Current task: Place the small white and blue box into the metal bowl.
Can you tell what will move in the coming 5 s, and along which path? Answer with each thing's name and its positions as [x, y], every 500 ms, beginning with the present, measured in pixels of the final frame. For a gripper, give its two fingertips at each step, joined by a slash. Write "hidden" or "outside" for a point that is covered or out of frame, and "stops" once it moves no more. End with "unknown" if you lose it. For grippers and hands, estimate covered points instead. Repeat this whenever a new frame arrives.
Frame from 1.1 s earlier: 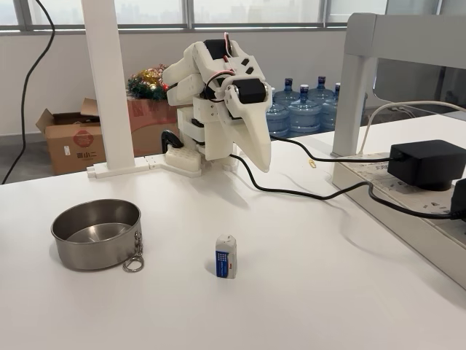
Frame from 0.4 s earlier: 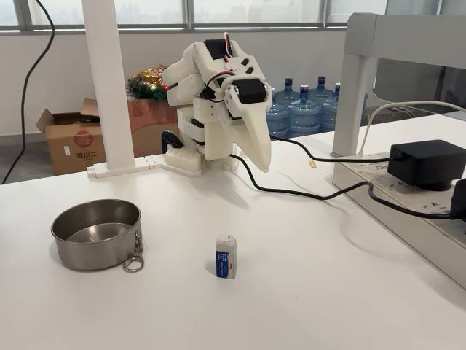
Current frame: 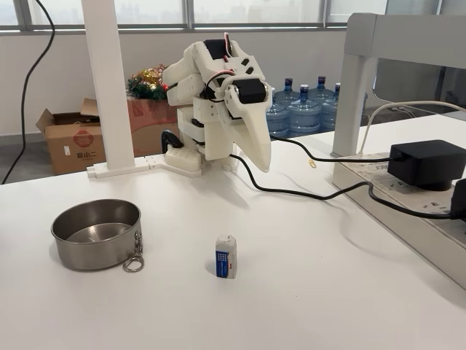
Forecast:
gripper: [264, 167]/[264, 166] [264, 167]/[264, 166] [264, 167]/[264, 166] [264, 167]/[264, 166] [264, 167]/[264, 167] [264, 178]/[264, 178] [251, 159]/[251, 159] [236, 195]/[236, 195] [229, 209]/[224, 210] [231, 216]/[198, 219] [242, 229]/[208, 233]

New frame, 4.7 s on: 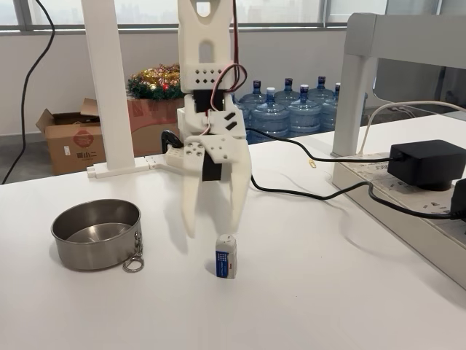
small white and blue box: [226, 257] [226, 257] [226, 257] [223, 253] [221, 251] [204, 231] [143, 202] [124, 206] [119, 217] [113, 229] [113, 229]
gripper: [236, 221]/[202, 224] [243, 235]/[208, 238] [248, 247]/[212, 251] [244, 249]/[215, 252] [230, 251]/[221, 251] [217, 230]/[209, 230] [147, 187]/[139, 186] [98, 185]/[93, 184] [98, 163]/[88, 162] [173, 115]/[173, 115] [321, 136]/[321, 136]

